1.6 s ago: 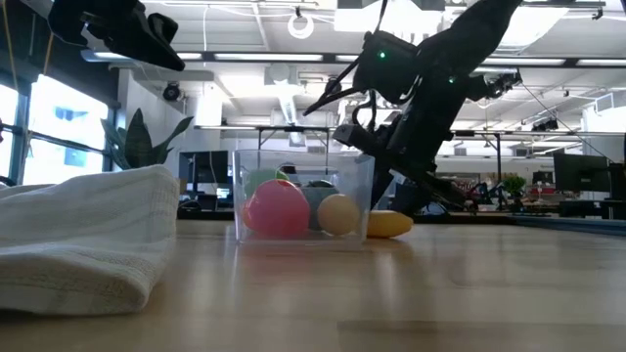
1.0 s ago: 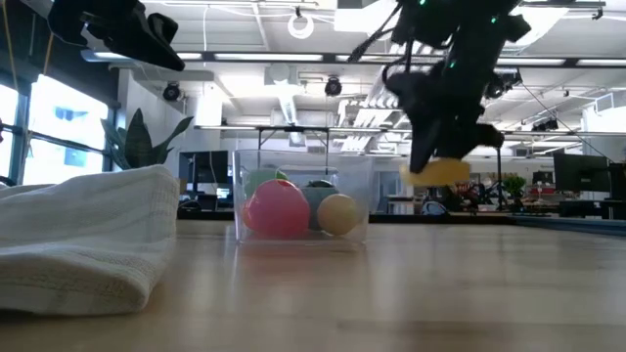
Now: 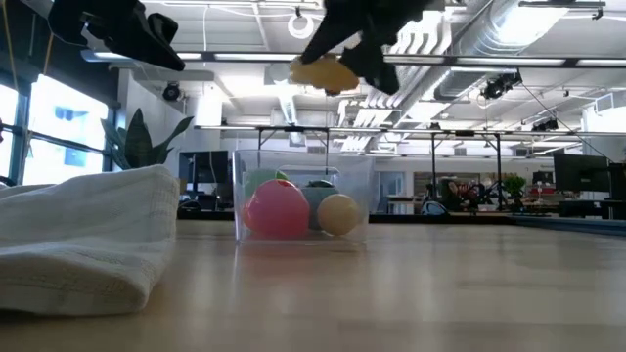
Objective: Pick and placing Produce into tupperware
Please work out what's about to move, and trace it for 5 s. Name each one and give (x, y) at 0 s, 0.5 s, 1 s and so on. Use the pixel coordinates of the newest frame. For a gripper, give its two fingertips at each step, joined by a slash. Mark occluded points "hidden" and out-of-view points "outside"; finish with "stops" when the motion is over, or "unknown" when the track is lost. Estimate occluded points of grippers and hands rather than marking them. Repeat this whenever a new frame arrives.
yellow toy corn: (325, 74) (320, 119) (316, 163) (315, 175) (314, 187) stops
robot's right gripper: (305, 61)/(315, 82) (294, 158)/(308, 168) (294, 163)/(308, 172) (293, 183)/(310, 190) (292, 181)/(309, 188) (295, 161)/(312, 172) (310, 121)/(324, 134) (364, 33)/(367, 45) outside (491, 13)/(491, 13) (501, 5)/(501, 5)

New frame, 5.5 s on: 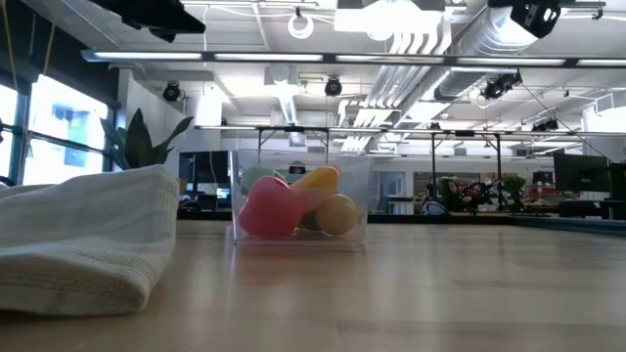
robot's left gripper: (202, 19)/(202, 19) (202, 15)/(202, 15) outside outside outside outside (153, 20)/(153, 20) (156, 70)/(156, 70) stops
robot's right gripper: (491, 5)/(491, 5) outside outside outside outside outside outside (529, 61)/(529, 61) stops

